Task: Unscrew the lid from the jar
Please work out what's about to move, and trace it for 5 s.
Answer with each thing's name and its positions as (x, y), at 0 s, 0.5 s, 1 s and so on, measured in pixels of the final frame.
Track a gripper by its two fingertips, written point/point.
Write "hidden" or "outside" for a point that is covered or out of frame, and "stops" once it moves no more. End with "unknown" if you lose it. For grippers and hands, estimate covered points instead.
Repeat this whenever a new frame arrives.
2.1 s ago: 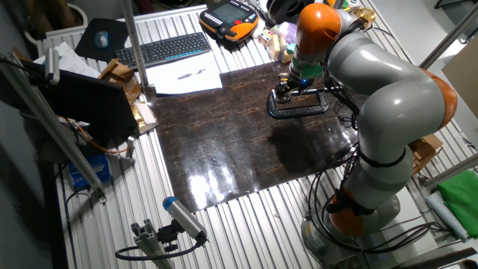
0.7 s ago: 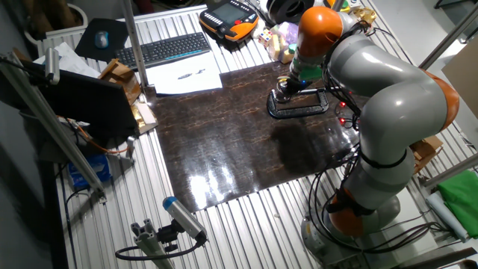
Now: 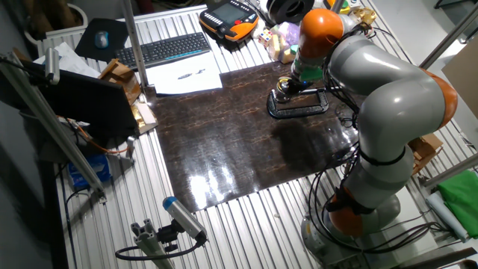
gripper: (289, 95)/(289, 95) (289, 95)/(289, 95) (287, 95)/(287, 95) (289, 89)/(289, 89) (287, 88)/(287, 88) (287, 89)/(287, 89) (287, 89)/(287, 89) (287, 89)/(287, 89) (287, 89)/(287, 89) (288, 85)/(288, 85) (288, 80)/(288, 80)

